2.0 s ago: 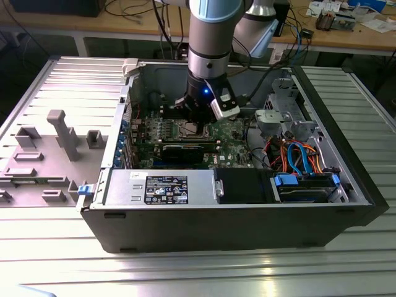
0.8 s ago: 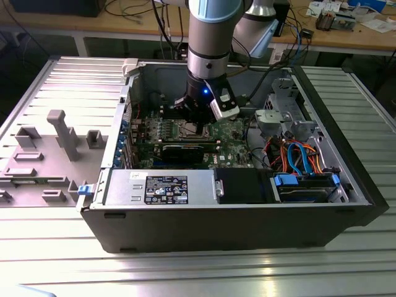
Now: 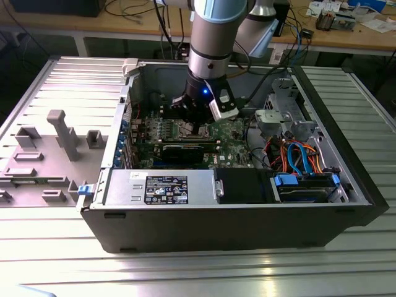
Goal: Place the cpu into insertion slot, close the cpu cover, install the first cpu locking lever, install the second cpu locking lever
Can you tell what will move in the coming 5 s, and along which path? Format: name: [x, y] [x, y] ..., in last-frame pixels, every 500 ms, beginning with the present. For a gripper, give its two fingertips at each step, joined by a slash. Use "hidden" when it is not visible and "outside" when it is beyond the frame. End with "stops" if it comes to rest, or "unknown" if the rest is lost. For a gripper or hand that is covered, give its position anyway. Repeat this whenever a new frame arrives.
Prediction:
gripper: [195, 132]/[195, 132] [194, 131]/[194, 131] [192, 133]/[192, 133] [192, 135]/[191, 135] [192, 136]/[191, 136] [192, 136]/[191, 136] [192, 136]/[191, 136] [191, 135]/[191, 135] stops

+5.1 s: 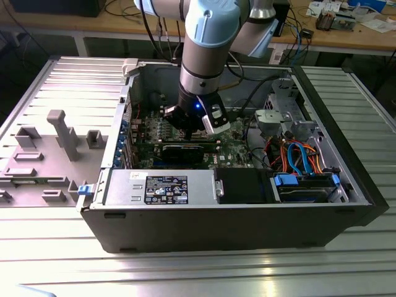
gripper: [188, 137]/[188, 137] [188, 137]/[188, 137] [187, 137]/[187, 137] [182, 137]/[182, 137] [179, 136]/[179, 136] stops

